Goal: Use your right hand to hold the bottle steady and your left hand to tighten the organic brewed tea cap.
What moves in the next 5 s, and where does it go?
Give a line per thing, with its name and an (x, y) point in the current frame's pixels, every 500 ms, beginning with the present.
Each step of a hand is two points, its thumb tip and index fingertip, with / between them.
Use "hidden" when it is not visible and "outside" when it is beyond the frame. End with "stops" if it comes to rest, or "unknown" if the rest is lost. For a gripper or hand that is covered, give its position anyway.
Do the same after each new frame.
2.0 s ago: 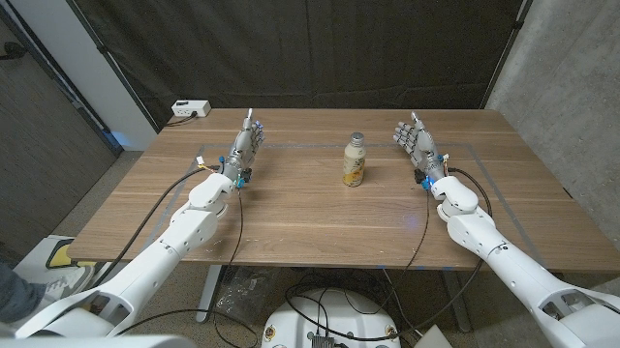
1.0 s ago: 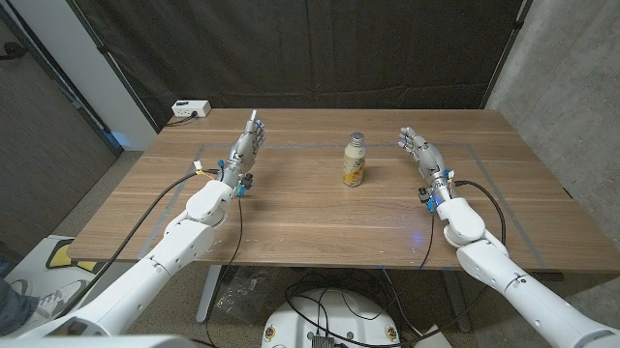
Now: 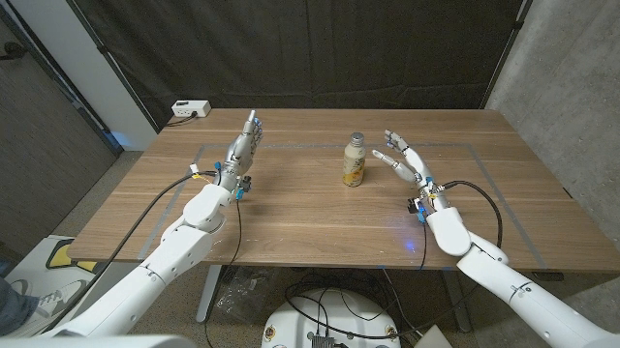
left robot hand: (254, 110)/(257, 119) (253, 112)/(256, 120) (252, 113)/(257, 121) (252, 113)/(259, 121) (252, 113)/(260, 121) (252, 111)/(261, 121) (251, 111)/(261, 121) (249, 111)/(259, 121) (251, 111)/(259, 120) (255, 111)/(262, 120) (267, 110)/(271, 118)
right robot hand: (373, 151)/(387, 131) (361, 157)/(379, 132) (355, 159)/(370, 137) (349, 161)/(364, 139) (346, 163)/(361, 142) (345, 163)/(360, 144) (344, 165)/(360, 146) (344, 164)/(359, 147) (345, 159)/(361, 145) stops

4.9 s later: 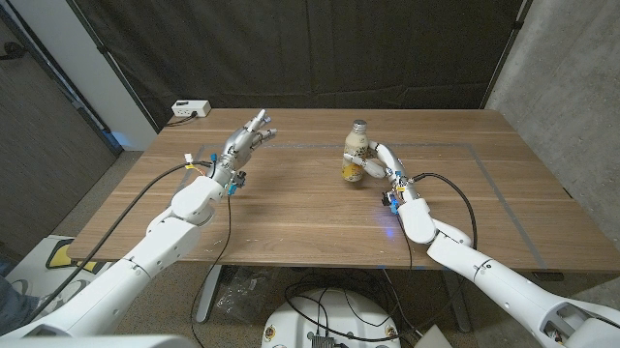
left robot hand: (264, 110)/(269, 119) (275, 109)/(279, 112) (293, 110)/(298, 113) (314, 113)/(319, 116) (325, 114)/(332, 118) (331, 115)/(339, 119) (333, 117)/(341, 121) (333, 118)/(341, 123) (336, 119)/(343, 124) stops

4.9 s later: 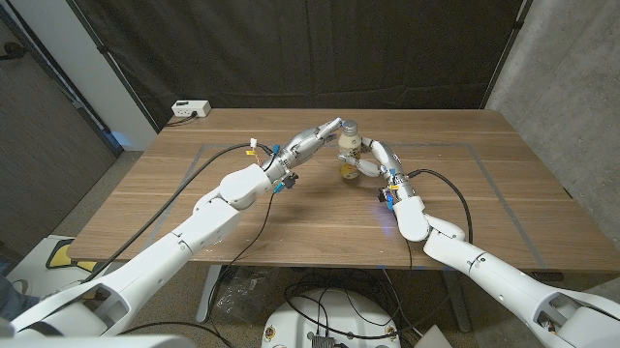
robot's left hand: (345, 120) (343, 120) (336, 122) (337, 123) (340, 124) (344, 125) (344, 125) (345, 125) (350, 124) (357, 123) (355, 121)

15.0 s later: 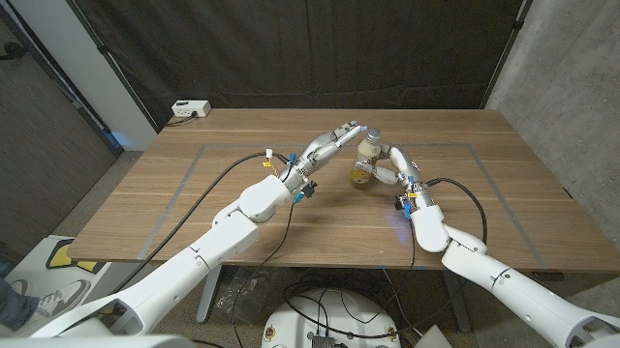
left robot hand: (360, 127)/(366, 129) (366, 126)/(372, 126) (373, 124)/(378, 124) (366, 120)/(373, 121) (360, 122)/(366, 124) (356, 125)/(361, 127) (361, 126)/(366, 128) (367, 127)/(368, 127) (374, 126)/(366, 118) (377, 123)/(367, 115) (368, 125)/(358, 117)

